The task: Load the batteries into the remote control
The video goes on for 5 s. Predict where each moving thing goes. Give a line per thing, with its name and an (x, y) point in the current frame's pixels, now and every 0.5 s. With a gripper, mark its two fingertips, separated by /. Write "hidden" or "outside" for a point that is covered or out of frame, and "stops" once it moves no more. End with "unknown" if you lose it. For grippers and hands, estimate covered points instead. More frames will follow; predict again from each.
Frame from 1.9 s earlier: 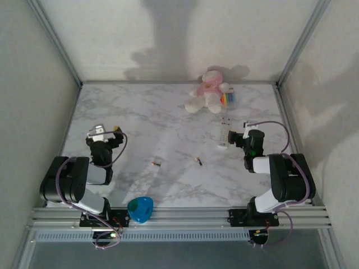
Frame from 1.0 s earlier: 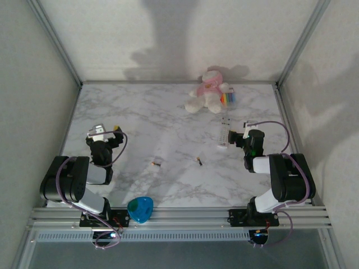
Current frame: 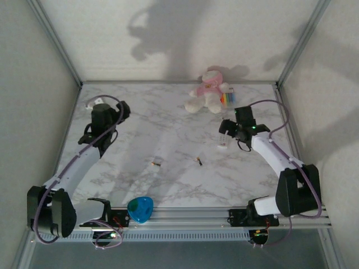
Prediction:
white remote control: (224, 133) (224, 133) (224, 133) (223, 132) (200, 105) (180, 82) (163, 78) (156, 80) (158, 89) (165, 111) (172, 131)
white battery cover: hidden hidden hidden hidden hidden hidden (158, 90) (158, 92) (160, 101) (167, 121) (174, 140)
robot's left gripper: (105, 116)/(121, 105) (114, 122)/(130, 112) (112, 125)/(129, 114) (116, 121)/(132, 111) (131, 106)/(140, 95) (148, 92)/(148, 81) (160, 86)/(155, 78) (163, 83)/(159, 79) (163, 87)/(163, 82) (166, 119)/(173, 114) (169, 134)/(178, 132)
robot's right gripper: (225, 129)/(243, 136) (216, 139)/(231, 142) (217, 141)/(228, 143) (218, 143)/(226, 144) (195, 116)/(201, 118) (179, 96)/(182, 100) (160, 94)/(162, 98) (156, 98)/(158, 102) (162, 102)/(168, 110) (195, 108)/(208, 117) (201, 113)/(216, 120)

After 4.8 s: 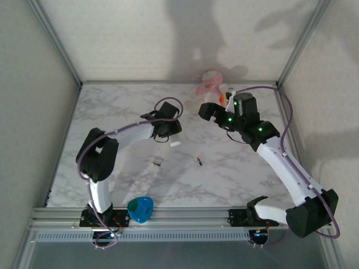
white battery cover: (174, 140) hidden hidden hidden hidden (182, 137) stops
robot's left gripper: (169, 131)/(177, 128) (168, 138)/(176, 136) (166, 137)/(179, 133) (131, 124)/(146, 113) (125, 127)/(140, 114) (127, 128)/(141, 116) (132, 132)/(146, 122) stops
robot's right gripper: (200, 111)/(216, 118) (201, 117)/(217, 123) (195, 124)/(212, 129) (170, 145)/(189, 144) (173, 151)/(191, 145) (188, 143)/(205, 139) (176, 129)/(184, 129) (176, 132)/(188, 134) (175, 132)/(192, 136) stops

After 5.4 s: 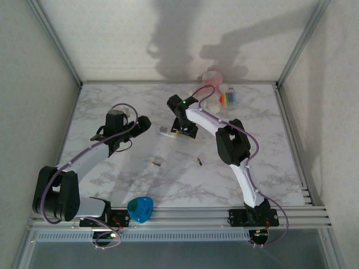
robot's right gripper: (178, 134)/(190, 137) (176, 131)/(188, 136) (176, 129)/(189, 135) (171, 127)/(188, 125) (172, 137)/(187, 133) (171, 141)/(184, 137) (171, 133)/(181, 129) (172, 137)/(180, 133) stops

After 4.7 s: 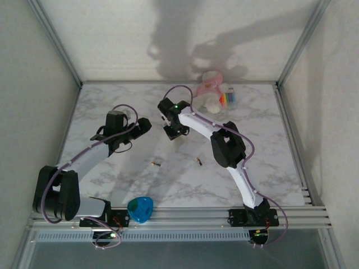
white battery cover: (178, 139) (178, 139) (178, 139) (178, 139) (178, 139) (184, 136) (191, 133) (193, 137) (196, 140) stops
robot's left gripper: (135, 134)/(148, 125) (135, 134)/(148, 125) (135, 134)/(148, 125) (134, 133)/(148, 124) (134, 133)/(148, 124) (134, 133)/(148, 124) (134, 133)/(148, 124) (135, 134)/(149, 125) (135, 138)/(150, 129) (132, 147)/(146, 137) (141, 156)/(152, 147)
robot's right gripper: (173, 137)/(178, 135) (175, 134)/(180, 132) (177, 132)/(184, 129) (172, 139)/(180, 134) (174, 138)/(178, 135) (174, 135)/(178, 133) (186, 130)/(190, 129) (192, 137)/(197, 136) (187, 139)/(198, 137) (171, 142)/(182, 140) (169, 143)/(180, 142)

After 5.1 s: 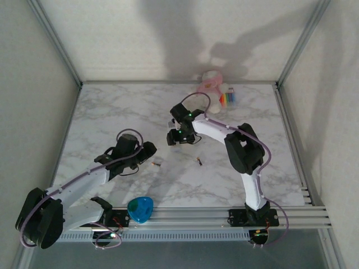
black and copper battery: (199, 161) (199, 161) (199, 161) (199, 161) (199, 161) (199, 161) (200, 161) (197, 158) (195, 153) (192, 148) (184, 142)
robot's left gripper: (141, 158)/(153, 149) (141, 160)/(152, 150) (144, 159)/(156, 149) (144, 158)/(157, 148) (144, 158)/(157, 148) (144, 158)/(157, 148) (143, 158)/(157, 148) (143, 158)/(157, 148) (141, 158)/(156, 147) (122, 146)/(137, 134) (122, 144)/(137, 132)
robot's right gripper: (171, 144)/(182, 143) (183, 143)/(192, 142) (196, 156)/(204, 155) (199, 161)/(205, 160) (196, 160)/(202, 159) (196, 160)/(201, 159) (197, 160)/(200, 160) (195, 159)/(199, 158) (196, 158)/(197, 158) (190, 145)/(191, 145) (176, 134)/(177, 134)

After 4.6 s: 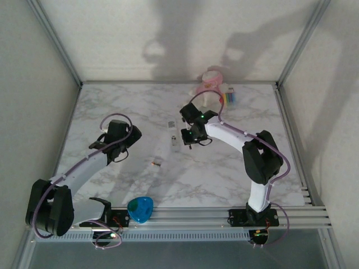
black and copper battery: (190, 145) (182, 141) (175, 138) (172, 138) (173, 141) (173, 141) (173, 141) (173, 141) hidden (173, 141) (173, 141)
robot's left gripper: (120, 145)/(135, 133) (123, 144)/(137, 132) (123, 145)/(137, 133) (123, 147)/(137, 135) (123, 148)/(137, 135) (123, 149)/(136, 136) (123, 149)/(136, 136) (124, 149)/(137, 136) (126, 147)/(139, 134) (129, 144)/(143, 134) (131, 143)/(146, 135)
robot's right gripper: (188, 141)/(189, 141) (174, 135)/(175, 135) (170, 132)/(171, 132) (172, 135)/(173, 135) (172, 136)/(173, 136) (171, 137)/(173, 137) (171, 138)/(174, 138) (170, 138)/(177, 137) (172, 143)/(185, 142) (172, 140)/(190, 147) (172, 136)/(183, 150)

